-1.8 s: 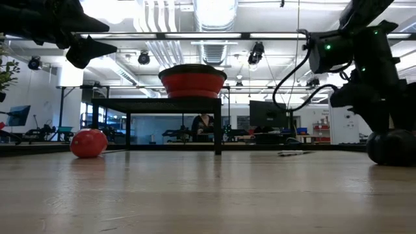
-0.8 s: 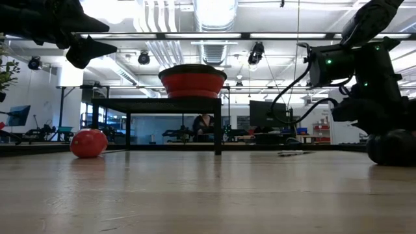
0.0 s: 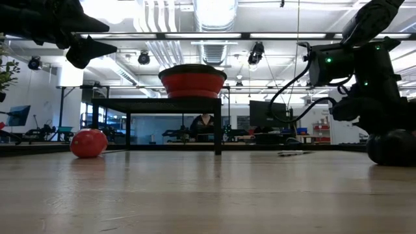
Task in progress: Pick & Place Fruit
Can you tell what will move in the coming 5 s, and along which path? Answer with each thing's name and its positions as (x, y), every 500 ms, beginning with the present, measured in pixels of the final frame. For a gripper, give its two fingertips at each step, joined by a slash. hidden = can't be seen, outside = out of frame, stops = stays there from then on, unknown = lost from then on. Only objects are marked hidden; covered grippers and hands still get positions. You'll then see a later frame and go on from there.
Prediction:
small red strawberry: hidden (333, 137) (288, 104) (245, 70) (231, 64) (222, 65) (217, 66) hidden hidden hidden hidden
robot's right gripper: (387, 163)/(395, 162) (337, 148)/(344, 150) (280, 108)/(285, 112) (239, 66)/(242, 71) (215, 62)/(219, 65) (214, 69)/(218, 72) (212, 64)/(219, 68) (211, 59)/(217, 64) (211, 34)/(215, 40) (235, 38)/(236, 41) (257, 47)/(257, 48)

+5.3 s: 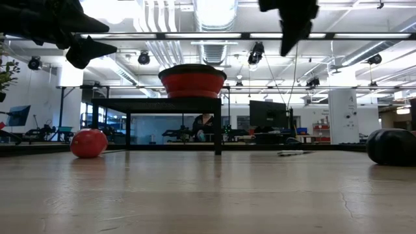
robot's right gripper: (282, 54)/(282, 55) (323, 59)/(324, 62) (381, 67)/(386, 75) outside outside outside outside outside outside outside (273, 74)/(273, 88)

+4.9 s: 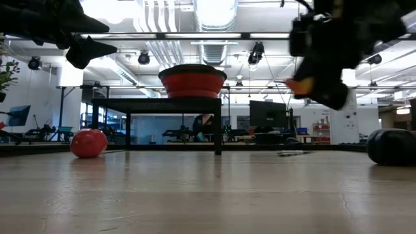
orange fruit piece: (300, 85) (241, 38) (213, 36) (205, 58) hidden hidden hidden hidden hidden hidden hidden
robot's right gripper: (293, 81)/(294, 96) (227, 22)/(228, 32) (204, 33)/(207, 38) (197, 47)/(201, 51) (202, 43)/(209, 48) (228, 32)/(230, 38) (270, 33)/(268, 37) (302, 20)/(298, 26) (364, 53)/(356, 65) (412, 78)/(404, 87) outside

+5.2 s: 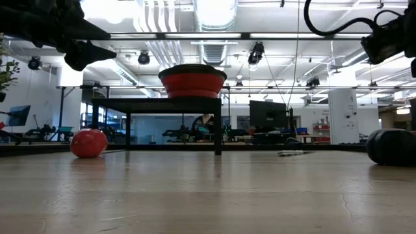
dark red pomegranate: hidden hidden hidden hidden hidden hidden (301, 46) (271, 23) (246, 4) (240, 2) (235, 1)
robot's left gripper: (114, 55)/(108, 37) (114, 58)/(108, 40) (114, 58)/(108, 40) (111, 64)/(105, 48) (110, 65)/(103, 48) (122, 45)/(111, 33) (136, 21)/(130, 24) (139, 1)/(139, 12) outside/(178, 4) outside outside
robot's right gripper: outside outside outside outside outside (363, 51)/(352, 80) (274, 35)/(271, 58) (240, 5)/(238, 26) outside/(235, 14) outside/(232, 0) outside

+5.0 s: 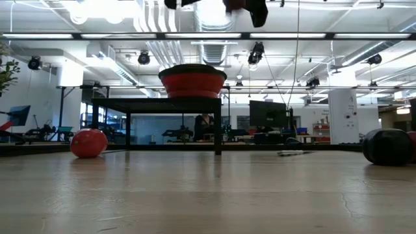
dark red pomegranate: (235, 1) (293, 69) (352, 138) (395, 151) (415, 151) hidden (415, 150) (415, 150) hidden hidden (366, 75)
robot's left gripper: outside outside/(199, 4) (190, 10)/(183, 31) (191, 2)/(186, 23) (191, 2)/(188, 20) outside/(189, 16) stops
robot's right gripper: outside outside/(223, 2) (256, 35)/(256, 46) (304, 33)/(300, 47) (393, 20)/(378, 46) outside outside outside outside outside (383, 51)/(367, 93)

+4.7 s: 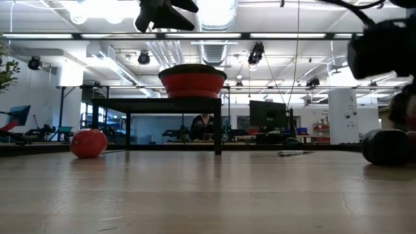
dark red pomegranate: (415, 112) (333, 50) (265, 43) (250, 15) hidden hidden hidden hidden hidden hidden hidden
robot's left gripper: outside/(190, 14) outside/(191, 14) outside/(190, 14) outside/(197, 0) outside/(221, 4) outside outside outside outside outside outside
robot's right gripper: outside (326, 36)/(317, 75) (255, 25)/(250, 53) outside/(233, 20) outside/(221, 4) outside outside/(197, 3) outside/(197, 4) outside/(198, 5) outside/(199, 12) (237, 18)/(241, 36)

